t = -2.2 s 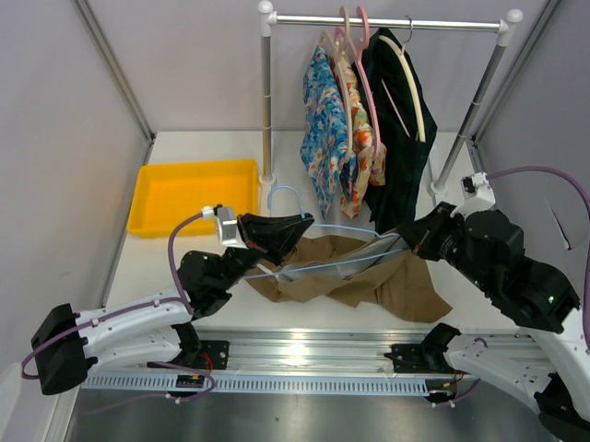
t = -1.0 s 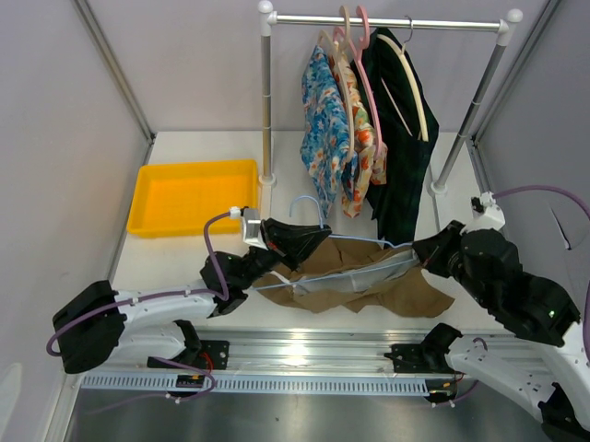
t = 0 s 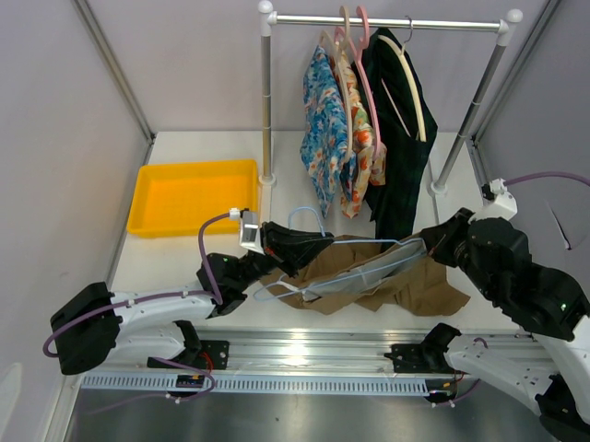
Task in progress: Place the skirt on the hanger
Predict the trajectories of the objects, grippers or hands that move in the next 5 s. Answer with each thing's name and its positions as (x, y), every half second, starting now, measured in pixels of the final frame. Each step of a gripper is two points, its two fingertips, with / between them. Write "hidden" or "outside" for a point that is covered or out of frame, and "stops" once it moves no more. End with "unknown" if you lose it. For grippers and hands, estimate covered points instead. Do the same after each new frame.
brown pleated skirt: (368, 277) (368, 279) (368, 279) (365, 279) (363, 279) (361, 280) (360, 281) (360, 283) (356, 284) (355, 289) (355, 292)
light blue wire hanger: (334, 259) (335, 260) (329, 257) (327, 256) (327, 253) (329, 245) (331, 246) (331, 252) (337, 257) (338, 269) (339, 271)
robot's left gripper: (332, 237)/(332, 237) (337, 237)/(337, 237) (336, 236)/(336, 236) (330, 237)/(330, 237) (327, 232)/(327, 232) (333, 221)/(333, 221) (339, 217)/(339, 217) (327, 225)/(327, 225) (330, 225)/(330, 225) (335, 239)/(335, 239) (335, 239)/(335, 239)
robot's right gripper: (424, 230)/(424, 230) (407, 232)/(415, 234) (394, 235)/(414, 239) (381, 240)/(405, 242) (371, 252)/(393, 250) (367, 257)/(389, 253) (359, 265)/(385, 259) (375, 255)/(400, 252) (359, 235)/(383, 223) (335, 245)/(352, 228) (343, 259)/(355, 240)

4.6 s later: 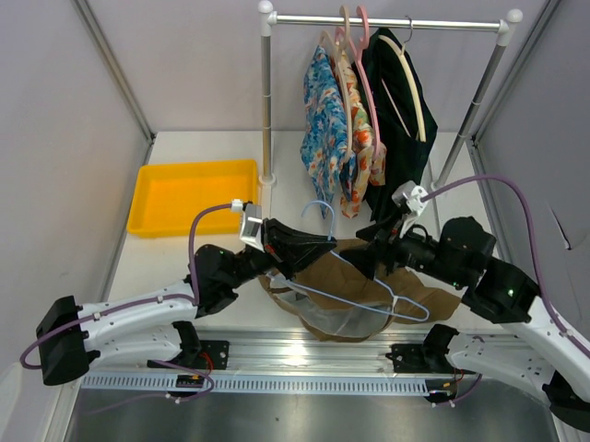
brown pleated skirt: (355, 291) (354, 293) (353, 294) (352, 293) (350, 291) (348, 281) (362, 282) (405, 289) (430, 287) (427, 288) (422, 287)
light blue wire hanger: (338, 273) (340, 270) (342, 270) (343, 269) (343, 269) (354, 256) (395, 244) (465, 244) (491, 241) stops
robot's left gripper: (335, 240)/(335, 240) (338, 238)/(338, 238) (343, 235)/(343, 235) (344, 231)/(344, 231) (335, 216)/(339, 228) (294, 201)/(304, 214) (295, 159)/(312, 171) (353, 140)/(370, 154) (413, 116)/(428, 132) (448, 117)/(460, 133) (435, 123)/(450, 141)
robot's right gripper: (341, 251)/(356, 233) (337, 260)/(348, 242) (325, 251)/(333, 239) (329, 243)/(329, 243) (329, 243)/(329, 243) (338, 234)/(338, 234) (379, 216)/(379, 216) (467, 208)/(467, 208) (487, 203)/(487, 203) (497, 208)/(497, 208) (493, 208)/(493, 208)

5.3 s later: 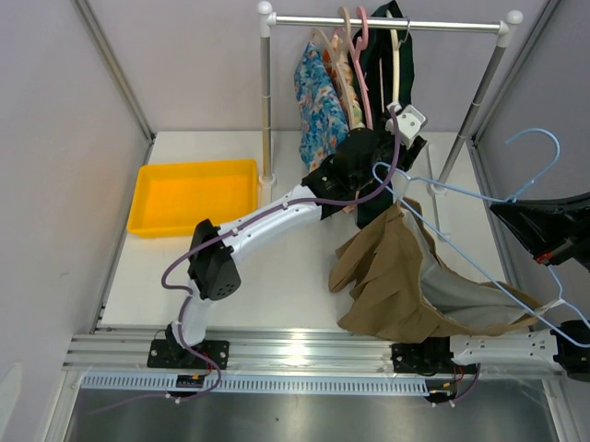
brown pleated skirt: (422, 283) (424, 272) (418, 262) (430, 249) (457, 231) (419, 226) (416, 202) (424, 187) stops
light blue wire hanger: (492, 235) (491, 216) (476, 201) (521, 194) (500, 167) (486, 134) (478, 111) (473, 98) (464, 95) (464, 96) (470, 97)
dark green plaid garment on cream hanger: (385, 115) (383, 119) (389, 133) (374, 141) (378, 138) (377, 139) stops
orange floral garment on pink hanger: (353, 119) (350, 116) (345, 120) (332, 123) (339, 122) (343, 122) (345, 121) (345, 121) (344, 122) (341, 123) (339, 123)
blue floral garment on beige hanger: (324, 117) (322, 114) (320, 117) (312, 112) (317, 114) stops
robot's left gripper: (409, 127)/(425, 141) (390, 122)/(408, 135) (382, 116)/(401, 127) (382, 119)/(401, 132) (385, 122)/(404, 134) (387, 116)/(406, 130) (387, 117)/(407, 131) (388, 117)/(407, 132) (388, 125)/(406, 142) (350, 117)/(372, 137) (264, 154)/(288, 173)
robot's right gripper: (494, 199)/(494, 199) (500, 174)/(500, 174) (482, 156)/(482, 156) (536, 155)/(536, 155) (512, 121)/(512, 121) (479, 127)/(479, 127) (477, 76)/(477, 76) (479, 65)/(479, 65) (468, 68)/(468, 68) (457, 85)/(473, 91) (467, 104)/(503, 120)

